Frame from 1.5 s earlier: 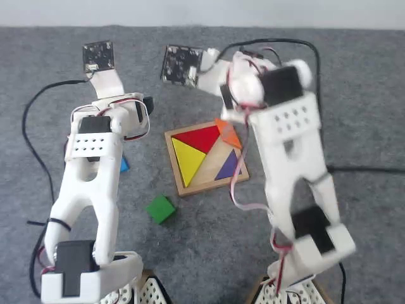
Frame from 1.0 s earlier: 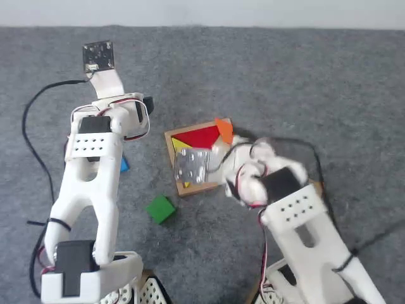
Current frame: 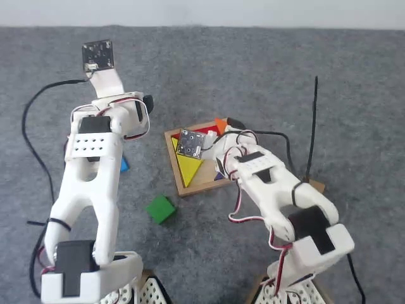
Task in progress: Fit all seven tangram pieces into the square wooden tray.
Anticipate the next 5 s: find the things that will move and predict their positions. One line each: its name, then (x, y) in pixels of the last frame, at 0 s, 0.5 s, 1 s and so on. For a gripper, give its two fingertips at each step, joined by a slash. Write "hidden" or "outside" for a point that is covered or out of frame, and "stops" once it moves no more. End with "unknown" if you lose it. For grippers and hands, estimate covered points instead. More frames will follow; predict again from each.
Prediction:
square wooden tray: (206, 156) (206, 156) (206, 156) (206, 156) (206, 156) (210, 154) (213, 153) (216, 152) (220, 152) stops
yellow triangle: (188, 160) (188, 160) (188, 160) (188, 160) (189, 159) (192, 157) (195, 156) (198, 154) (201, 153) stops
red triangle: (200, 137) (200, 137) (200, 137) (200, 137) (201, 137) (205, 136) (208, 135) (212, 135) (216, 134) stops
purple triangle: (230, 168) (230, 168) (230, 168) (230, 168) (231, 168) (233, 168) (236, 167) (238, 167) (241, 167) stops
right gripper: (223, 141)/(230, 121) (224, 139)/(230, 123) (225, 138)/(230, 125) (226, 137)/(231, 126) (227, 136)/(232, 125) (231, 136)/(237, 126) (235, 136)/(241, 126) (240, 136)/(245, 126) (244, 135)/(250, 125) (247, 132)/(253, 123) (259, 133)/(265, 123)

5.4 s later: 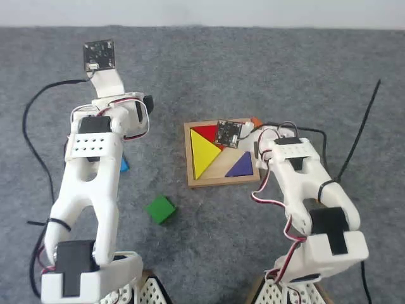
square wooden tray: (221, 152) (220, 149) (219, 150) (218, 151) (218, 151) (219, 151) (222, 150) (230, 149) stops
yellow triangle: (202, 153) (202, 150) (200, 151) (200, 152) (200, 152) (200, 152) (204, 151) (211, 151) stops
red triangle: (218, 134) (216, 130) (215, 131) (215, 132) (215, 132) (215, 132) (218, 131) (226, 130) stops
purple triangle: (242, 167) (242, 163) (241, 163) (240, 163) (240, 163) (241, 163) (244, 163) (252, 163) stops
orange parallelogram: (261, 129) (259, 125) hidden hidden (256, 116) (235, 135) (235, 146) (243, 145) stops
right gripper: (258, 143)/(265, 129) (256, 134)/(261, 123) (258, 130)/(265, 121) (262, 123)/(270, 115) (254, 122)/(263, 116) (232, 136)/(242, 134) (231, 141)/(242, 141) (240, 137)/(251, 136) (244, 133)/(258, 129) (247, 135)/(261, 129) (250, 140)/(261, 133)

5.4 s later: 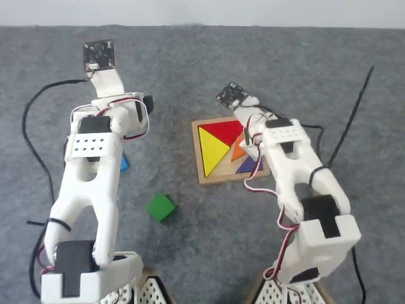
orange parallelogram: (242, 146) (242, 146) hidden hidden (249, 138) stops
left gripper: (118, 121)/(149, 105) (118, 121)/(149, 105) (118, 121)/(149, 105) (118, 121)/(149, 105) (118, 121)/(149, 105) (118, 121)/(149, 105) (118, 123)/(150, 108) (106, 151)/(140, 153) (105, 163)/(135, 171) (107, 166)/(135, 175) (110, 165)/(129, 171)
right gripper: (251, 144)/(261, 137) (235, 141)/(245, 132) (239, 143)/(248, 135) (242, 139)/(251, 131) (265, 135)/(274, 128) (311, 165)/(320, 158) (310, 181)/(319, 174) (295, 177)/(305, 172) (295, 180)/(305, 175) stops

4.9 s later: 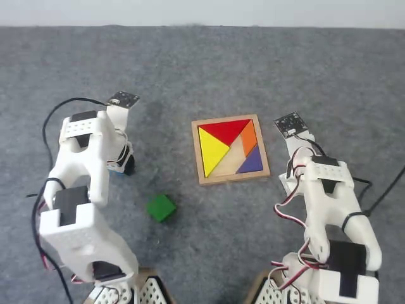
left gripper: (109, 166)/(128, 173) (110, 161)/(130, 165) (111, 159)/(133, 159) (114, 159)/(135, 161) (115, 160)/(135, 163) (115, 162)/(135, 165) (116, 163)/(135, 167) (116, 163)/(135, 167) (116, 164)/(134, 167) (114, 163)/(130, 167) (115, 164)/(129, 168)

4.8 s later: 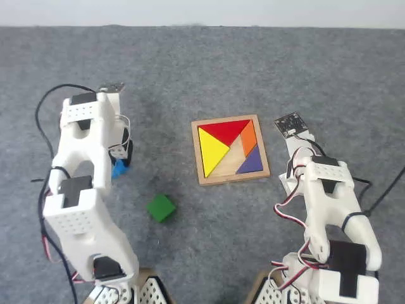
small blue triangle: (118, 168) (120, 169) (120, 169) (129, 167) (170, 156) (211, 144) (243, 139) (250, 143) (245, 145) (238, 146) (237, 148)
left gripper: (113, 162)/(127, 165) (117, 166)/(132, 170) (115, 165)/(131, 168) (125, 164)/(137, 167) (165, 152)/(177, 155) (206, 141)/(217, 143) (238, 136)/(249, 137) (245, 139)/(256, 140) (239, 137)/(252, 139) (230, 131)/(248, 132) (201, 123)/(223, 126)

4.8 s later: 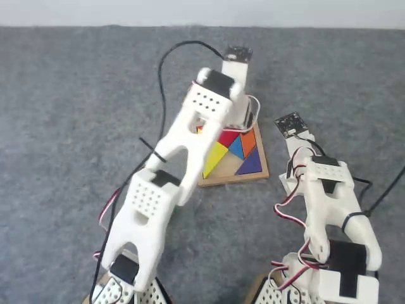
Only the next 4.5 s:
green square: (160, 209) (160, 209) (160, 209) (160, 209) (161, 208) (160, 203) (159, 201) (159, 201) (159, 201) hidden
left gripper: (227, 124)/(247, 126) (163, 122)/(188, 125) (149, 176)/(170, 190) (145, 200)/(164, 220) (147, 200)/(165, 219) (142, 191)/(161, 204) (145, 193)/(165, 211) (150, 193)/(167, 211) (152, 194)/(169, 211) (150, 186)/(167, 202)
right gripper: (295, 180)/(305, 175) (297, 182)/(308, 177) (297, 182)/(307, 177) (297, 182)/(307, 177) (297, 182)/(307, 177) (297, 182)/(307, 177) (297, 182)/(307, 177) (309, 181)/(320, 178) (314, 195)/(325, 194) (315, 198)/(326, 197)

